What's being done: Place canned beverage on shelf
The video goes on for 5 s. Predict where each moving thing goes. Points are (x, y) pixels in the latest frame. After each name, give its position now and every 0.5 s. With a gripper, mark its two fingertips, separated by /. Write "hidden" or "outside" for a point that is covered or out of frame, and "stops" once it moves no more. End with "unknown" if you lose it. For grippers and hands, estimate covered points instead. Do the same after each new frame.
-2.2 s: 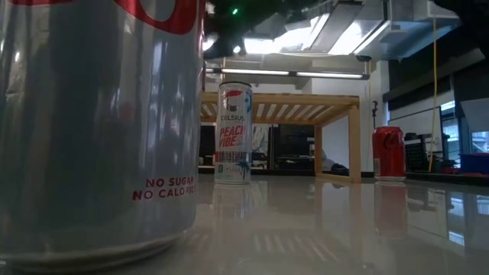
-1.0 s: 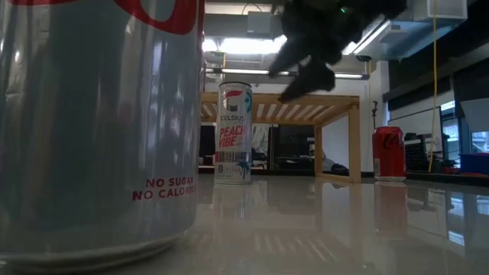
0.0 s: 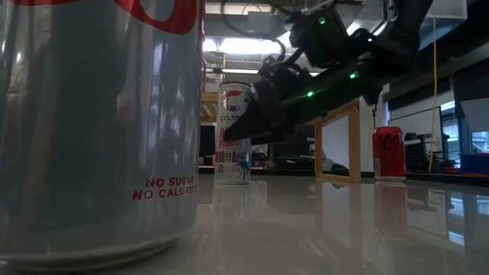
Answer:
white Celsius can: (233, 134) (230, 118) (220, 24) (232, 51) (222, 61) (224, 63) (220, 65) stops
robot's left gripper: outside outside outside outside outside outside outside outside outside (77, 13)/outside outside
robot's right gripper: (222, 137)/(239, 144) (211, 108)/(222, 117) (207, 11)/(218, 25) (220, 46)/(229, 55) (211, 58)/(220, 66) (213, 62)/(221, 70) (208, 65)/(218, 74) (212, 42)/(226, 55) outside/(250, 5) outside/(273, 4) (277, 17)/(283, 31)

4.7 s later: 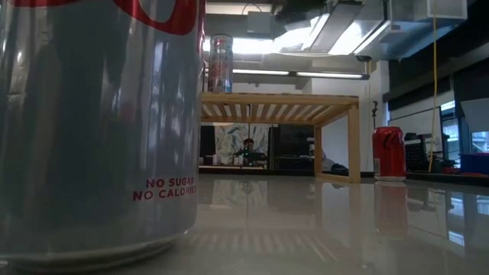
robot's left gripper: (36, 19)/outside outside outside/(18, 54) outside outside outside (85, 15)/outside outside outside outside outside
robot's right gripper: (267, 4)/(277, 22) (279, 15)/(281, 30) (279, 11)/(281, 29) (278, 9)/(280, 28) (275, 7)/(279, 27) (285, 11)/(288, 33) (290, 17)/(284, 45) outside/(249, 12) outside/(224, 26) outside/(222, 14) (223, 7)/(230, 21)

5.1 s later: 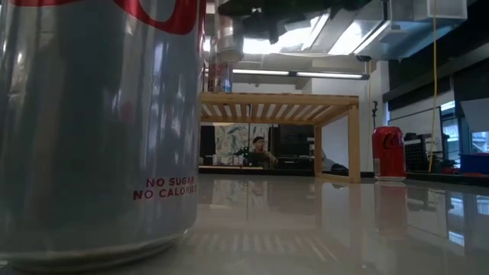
white Celsius can: (228, 18) (217, 44) (218, 49) (219, 54) stops
robot's right gripper: (219, 11)/(226, 25) (206, 37)/(215, 47) (209, 43)/(217, 53) (206, 51)/(216, 61) (205, 47)/(220, 62) (208, 26)/(222, 43) (210, 13)/(226, 27) outside/(229, 4) outside outside outside

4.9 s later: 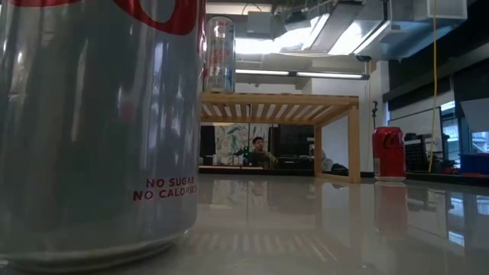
silver Diet Coke can: hidden hidden hidden hidden hidden hidden hidden (180, 117) (180, 126) (178, 131) (176, 131)
robot's left gripper: outside outside outside outside outside outside (43, 27)/outside (164, 89)/(149, 76) (188, 120)/(164, 111) (186, 116)/(153, 107) (167, 34)/(141, 4)
robot's right gripper: outside outside outside outside outside outside outside/(338, 7) (339, 7)/(333, 47) (336, 18)/(334, 54) (336, 19)/(333, 54) (303, 26)/(298, 65)

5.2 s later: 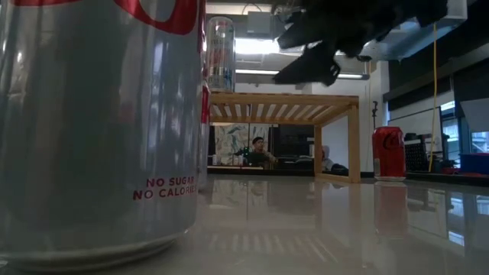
silver Diet Coke can: (176, 131) (176, 131) (172, 131) (207, 65) (243, 0) (265, 34) (262, 61) (258, 71) stops
robot's left gripper: (137, 40)/(109, 2) (101, 44)/outside (103, 45)/outside (93, 21)/outside outside outside outside outside outside outside outside
robot's right gripper: (276, 48)/(274, 83) (214, 114)/(222, 133) (156, 127)/(180, 139) (147, 87)/(166, 102) outside (260, 21)/(267, 35) (249, 68)/(257, 77) (248, 69)/(256, 79) (245, 69)/(255, 81) (244, 41)/(253, 52) outside

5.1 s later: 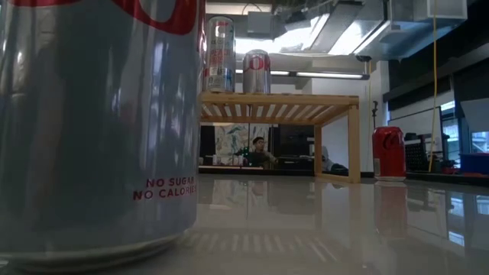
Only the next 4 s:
silver Diet Coke can: (98, 95) (98, 95) (98, 95) (98, 96) (98, 97) (138, 105) (147, 41) (199, 0) (239, 11)
robot's left gripper: outside (116, 0)/outside outside (1, 188)/outside (14, 200)/outside (50, 189)/(63, 154) (14, 77)/outside outside outside
robot's right gripper: outside outside outside/(285, 9) (197, 78)/(190, 137) outside/(144, 94) (96, 21)/(137, 106) outside/(139, 59) outside outside/(239, 10)

